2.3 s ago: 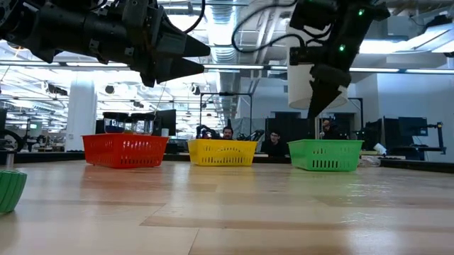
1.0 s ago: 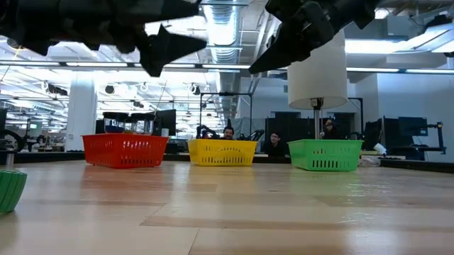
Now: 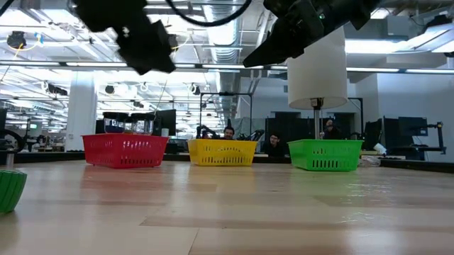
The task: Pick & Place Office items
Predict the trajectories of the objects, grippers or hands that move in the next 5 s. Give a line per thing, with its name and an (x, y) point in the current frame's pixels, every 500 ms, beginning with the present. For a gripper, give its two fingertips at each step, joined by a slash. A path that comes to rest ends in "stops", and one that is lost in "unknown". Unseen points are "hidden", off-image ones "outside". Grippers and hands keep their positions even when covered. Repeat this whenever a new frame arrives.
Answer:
green wristwatch: (6, 191) (6, 191) (6, 191) (18, 174) (48, 129) (78, 85) (158, 47) (179, 62) stops
robot's left gripper: (175, 66)/(155, 31) (127, 74)/(82, 29) (59, 132)/outside (31, 202)/outside (0, 202)/outside (115, 102)/(114, 102) (182, 50)/(182, 50) (196, 65)/(196, 64) stops
robot's right gripper: (244, 63)/(243, 64) (245, 63)/(244, 64) (245, 63)/(244, 65) (246, 64)/(245, 66) (246, 65)/(245, 66) (243, 60)/(242, 62) (246, 56)/(239, 52) (230, 42)/(217, 22) (188, 84)/(180, 59) (188, 75)/(182, 58) (188, 69)/(185, 59)

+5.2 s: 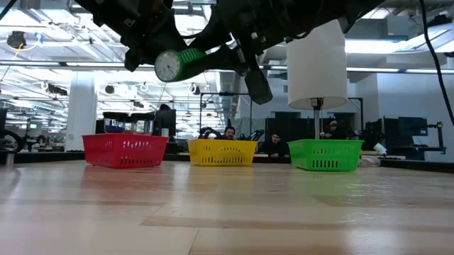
green wristwatch: (180, 64) (201, 84) (226, 106) (228, 123) (224, 141) (217, 148) stops
robot's left gripper: (193, 68)/(196, 63) (192, 66)/(198, 60) (190, 64)/(197, 60) (190, 64)/(197, 59) (190, 64)/(197, 60) (191, 65)/(197, 60) (191, 74)/(198, 71) (194, 85)/(200, 84) (193, 90)/(199, 88) stops
robot's right gripper: (188, 69)/(186, 61) (202, 83)/(200, 76) (224, 105)/(224, 100) (222, 124)/(223, 120) (223, 129)/(226, 128) (221, 130)/(228, 126) (234, 101)/(239, 101) (264, 88)/(267, 91) (305, 90)/(306, 96) (342, 101)/(339, 109) (409, 91)/(402, 113)

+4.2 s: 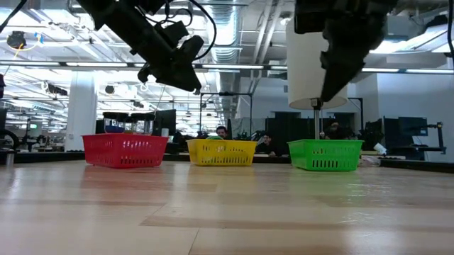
robot's left gripper: (193, 89)/(199, 88) (195, 89)/(201, 87) (195, 89)/(201, 87) (195, 89)/(201, 87) (195, 89)/(201, 87) (210, 55)/(216, 52) (211, 42)/(216, 39) (214, 42)/(220, 39) stops
robot's right gripper: (325, 92)/(323, 100) (366, 103)/(359, 114) (434, 85)/(427, 109) outside outside outside outside outside outside outside outside

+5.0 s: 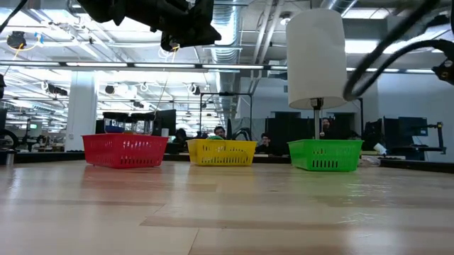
silver wristwatch with brown strap: hidden hidden hidden hidden hidden hidden hidden hidden hidden (410, 19) (376, 16)
robot's right gripper: outside outside outside outside outside outside outside outside outside (413, 12)/(413, 13) (369, 19)/(369, 20)

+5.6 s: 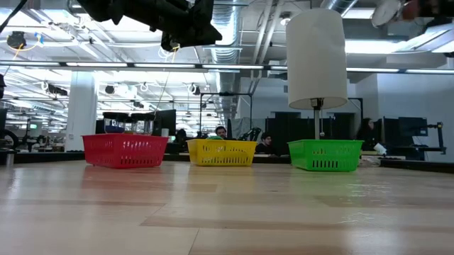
silver wristwatch with brown strap: (394, 11) (369, 2) hidden (323, 36) (319, 73) (298, 85) (254, 92) (227, 112) (224, 126) (226, 137) (228, 149)
robot's left gripper: (215, 41)/(221, 38) (215, 41)/(221, 38) (215, 42)/(221, 39) (216, 42)/(221, 41) (215, 46)/(220, 44) (214, 48)/(219, 47) (214, 49)/(219, 47) (212, 49)/(218, 48) (206, 54)/(212, 54) stops
robot's right gripper: (391, 16)/(391, 17) outside outside (310, 34)/(309, 35) (317, 90)/(316, 91) (290, 86)/(290, 86) (244, 92)/(244, 92) (215, 111)/(215, 112) (222, 126)/(222, 127) (229, 134)/(230, 135) (228, 139)/(235, 141)

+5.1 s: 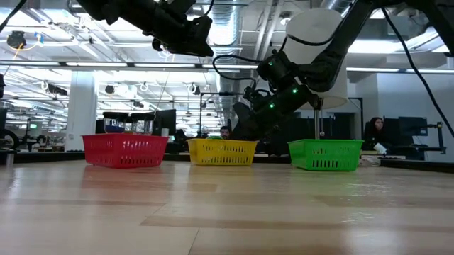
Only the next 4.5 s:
robot's left gripper: (206, 54)/(212, 54) (206, 54)/(212, 54) (206, 54)/(212, 54) (206, 54)/(212, 54) (206, 54)/(212, 54) (206, 54)/(212, 54) (206, 54)/(212, 54) (206, 54)/(212, 54) (206, 54)/(212, 54) (188, 29)/(192, 28)
robot's right gripper: (228, 141)/(237, 143) (224, 140)/(232, 141) (216, 135)/(222, 135) (208, 128)/(212, 129) (210, 140)/(215, 139) (208, 136)/(214, 135) (218, 139)/(222, 139) (215, 134)/(218, 134) (226, 113)/(227, 113) (262, 73)/(262, 73)

